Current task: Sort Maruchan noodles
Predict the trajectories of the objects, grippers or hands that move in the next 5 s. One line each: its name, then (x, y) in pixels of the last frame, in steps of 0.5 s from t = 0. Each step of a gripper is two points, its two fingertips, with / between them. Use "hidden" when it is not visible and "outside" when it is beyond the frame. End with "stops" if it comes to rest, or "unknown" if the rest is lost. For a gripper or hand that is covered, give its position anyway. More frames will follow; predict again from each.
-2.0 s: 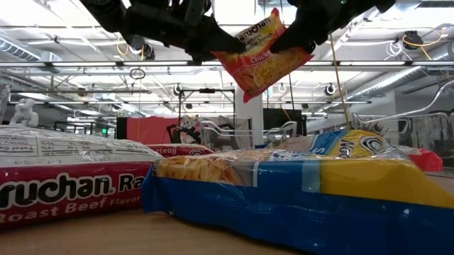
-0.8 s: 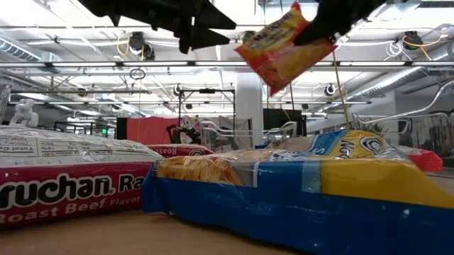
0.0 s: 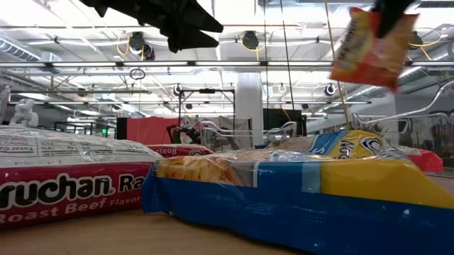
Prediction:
orange chicken ramen packet: (374, 48) (403, 60) (434, 105) (445, 116) (443, 124) (444, 138) (445, 151) (445, 159) stops
robot's left gripper: (218, 44)/(222, 30) (221, 33)/(224, 17) (221, 33)/(224, 17) (221, 32)/(224, 16) (221, 32)/(224, 15) (221, 32)/(224, 15) (217, 42)/(219, 27) (206, 61)/(205, 49) (206, 62)/(205, 53) (190, 88)/(192, 86) (187, 93)/(190, 92)
robot's right gripper: (381, 37)/(378, 42) (408, 48)/(402, 53) (447, 85)/(436, 90) outside outside/(438, 110) (430, 112)/(413, 114) (397, 89)/(399, 94) (340, 60)/(344, 69) (307, 85)/(307, 89) (300, 122)/(296, 118) (298, 138)/(290, 134)

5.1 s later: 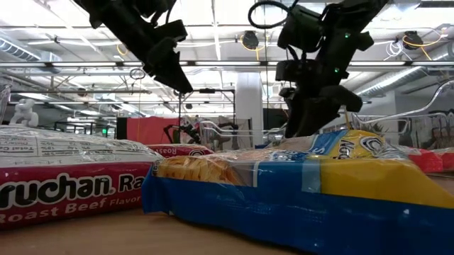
blue soy sauce ramen packet: hidden hidden hidden hidden hidden (261, 125) (265, 118) (262, 118) (255, 117) (246, 118) (240, 103)
robot's left gripper: (187, 92)/(191, 91) (192, 88)/(196, 87) (192, 87)/(197, 86) (199, 79)/(205, 76) (204, 75)/(212, 69) (216, 88)/(225, 82) (231, 89)/(245, 83) (239, 106)/(260, 106) (235, 115)/(258, 117) (240, 114)/(249, 116) (237, 103)/(243, 106)
robot's right gripper: (297, 139)/(288, 135) (299, 151)/(291, 149) (299, 164)/(293, 161) (288, 155)/(288, 155) (262, 121)/(262, 121) (257, 96)/(257, 96) (259, 87)/(259, 87) (258, 86)/(258, 86) (250, 84)/(250, 84) (250, 85)/(250, 85) (253, 68)/(254, 68)

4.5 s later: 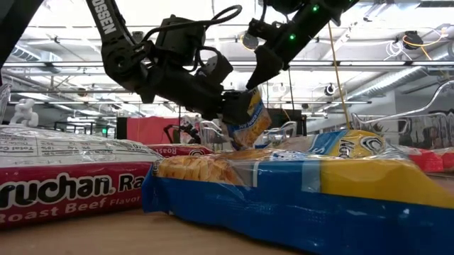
blue soy sauce ramen packet: (246, 118) (240, 103) (235, 91) (234, 82) (232, 72) (232, 69) (232, 69) (235, 67) (236, 50) (235, 53) (235, 87)
robot's left gripper: (240, 114)/(249, 116) (237, 103)/(243, 106) (231, 75)/(234, 73) (230, 63)/(231, 61) (227, 70)/(228, 67) (228, 68)/(229, 65) (228, 68)/(229, 65) (199, 51)/(205, 49) (181, 17)/(185, 11) outside outside
robot's right gripper: (250, 85)/(250, 85) (253, 68)/(254, 68) (279, 45)/(277, 48) (269, 43)/(266, 54) (250, 52)/(248, 62) (242, 61)/(240, 68) (242, 62)/(240, 65) (244, 62)/(244, 67) (244, 56)/(246, 62) (239, 42)/(241, 49) (235, 80)/(238, 86)

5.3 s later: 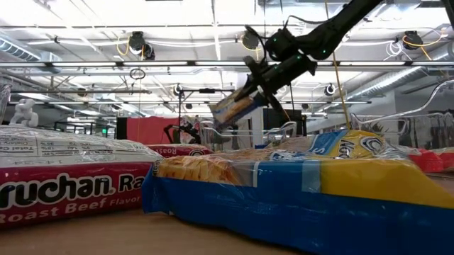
blue soy sauce ramen packet: (236, 108) (236, 122) (238, 130) (243, 141) (245, 147) stops
robot's left gripper: outside outside outside outside outside (173, 23)/(171, 20) (141, 66)/(140, 65) (118, 85)/(120, 83) (97, 104)/(103, 105) (81, 128)/(84, 135) (77, 144)/(78, 153)
robot's right gripper: (236, 99)/(241, 105) (236, 111)/(242, 118) (238, 114)/(246, 122) (248, 106)/(256, 113) (257, 80)/(264, 88) (293, 67)/(297, 77) (307, 54)/(305, 67) (299, 42)/(297, 54) (298, 42)/(296, 53) (296, 37)/(294, 49) (296, 37)/(294, 49)

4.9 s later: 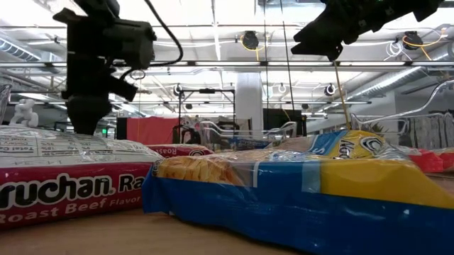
orange chicken ramen packet: hidden hidden hidden hidden hidden hidden (172, 123) (188, 108) (199, 96) stops
robot's left gripper: (82, 139)/(84, 147) (72, 160)/(67, 171) (90, 160)/(86, 170) (97, 162)/(93, 168) (96, 163)/(96, 164) (126, 132)/(126, 132) (153, 103)/(152, 103) (182, 76)/(181, 77) (188, 67)/(187, 68) (189, 63)/(188, 65) (189, 63)/(188, 65)
robot's right gripper: (296, 37)/(294, 49) (296, 37)/(294, 49) (296, 36)/(294, 47) (296, 36)/(294, 47) (296, 36)/(294, 47) (289, 28)/(288, 41) (270, 43)/(272, 56) (247, 34)/(250, 48) (222, 44)/(232, 59) (215, 68)/(225, 83) (210, 74)/(217, 88)

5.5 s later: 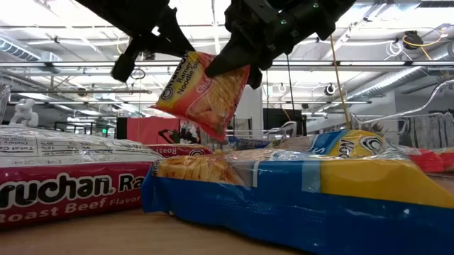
orange chicken ramen packet: (204, 92) (206, 89) (225, 76) (268, 62) (325, 54) (382, 46) (428, 64) (437, 102) (429, 116) (425, 123) (426, 130)
robot's left gripper: (198, 57)/(197, 58) (198, 57)/(197, 59) (203, 22)/(201, 40) (192, 7)/(196, 24) (196, 8)/(200, 23) (200, 5)/(205, 19) (200, 6)/(205, 19) (200, 6)/(206, 19) (201, 6)/(206, 19) (202, 5)/(208, 17) (203, 10)/(208, 22)
robot's right gripper: (213, 72)/(215, 83) (213, 75)/(214, 82) (231, 57)/(231, 64) (276, 36)/(276, 44) (364, 11)/(360, 23) (405, 11)/(395, 24) (438, 43)/(427, 55) outside/(445, 92) (429, 98)/(420, 105) (400, 95)/(392, 100) (322, 42)/(320, 52)

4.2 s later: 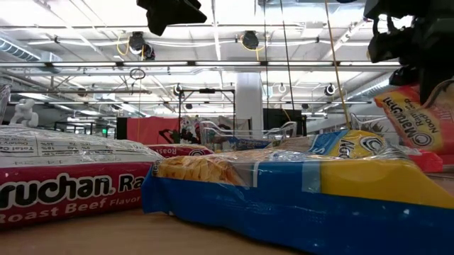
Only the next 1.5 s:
orange chicken ramen packet: (424, 119) (425, 126) (427, 133) (428, 140)
robot's left gripper: (201, 6)/(206, 19) (204, 4)/(210, 16) (198, 11)/(202, 20) (167, 48)/(160, 40)
robot's right gripper: (421, 101)/(411, 108) (369, 77)/(366, 81) (299, 28)/(296, 39) (281, 31)/(278, 38)

